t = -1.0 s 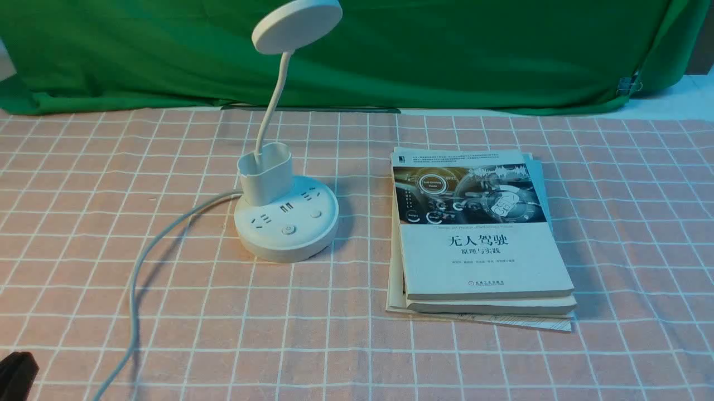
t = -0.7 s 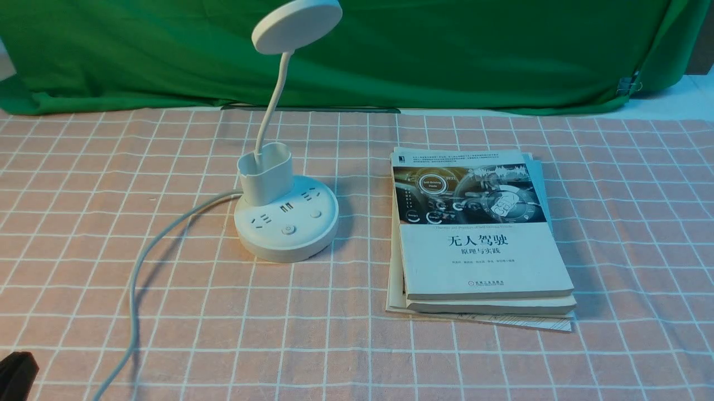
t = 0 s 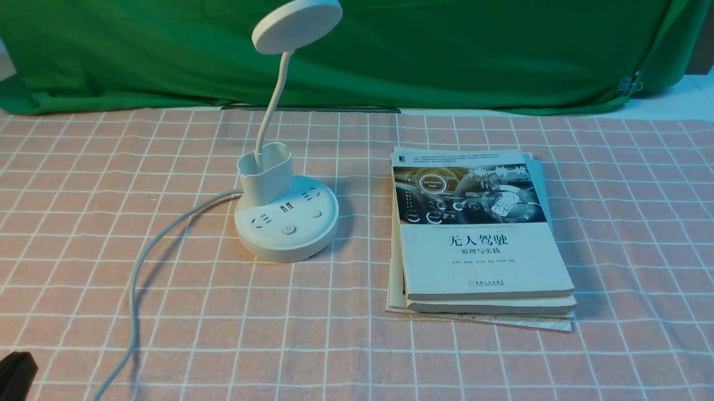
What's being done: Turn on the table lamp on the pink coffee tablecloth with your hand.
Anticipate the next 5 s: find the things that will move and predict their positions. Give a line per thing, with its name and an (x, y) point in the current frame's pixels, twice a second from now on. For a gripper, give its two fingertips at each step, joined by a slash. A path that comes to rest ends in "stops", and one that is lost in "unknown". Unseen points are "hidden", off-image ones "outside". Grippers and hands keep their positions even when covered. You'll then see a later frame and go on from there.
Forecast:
robot's left gripper: (21, 365)/(23, 366) outside outside (26, 174)/(28, 174) (271, 233)/(273, 233) (317, 207)/(319, 207) (318, 222)/(320, 222) (301, 237)/(303, 237) (182, 271)/(185, 272) (73, 289)/(76, 290) outside

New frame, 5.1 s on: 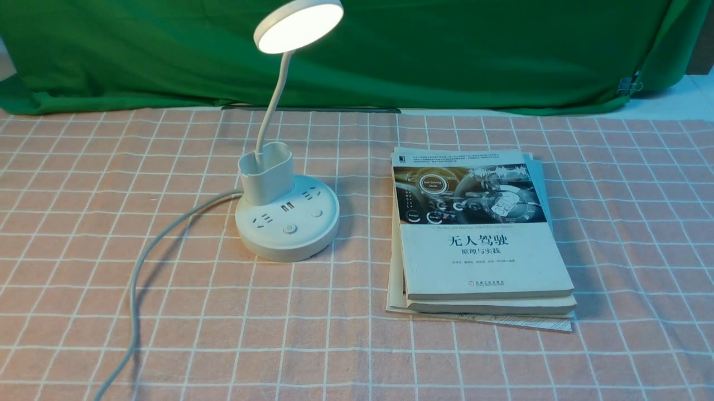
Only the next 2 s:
robot's left gripper: outside (20, 368)/(23, 368) stops

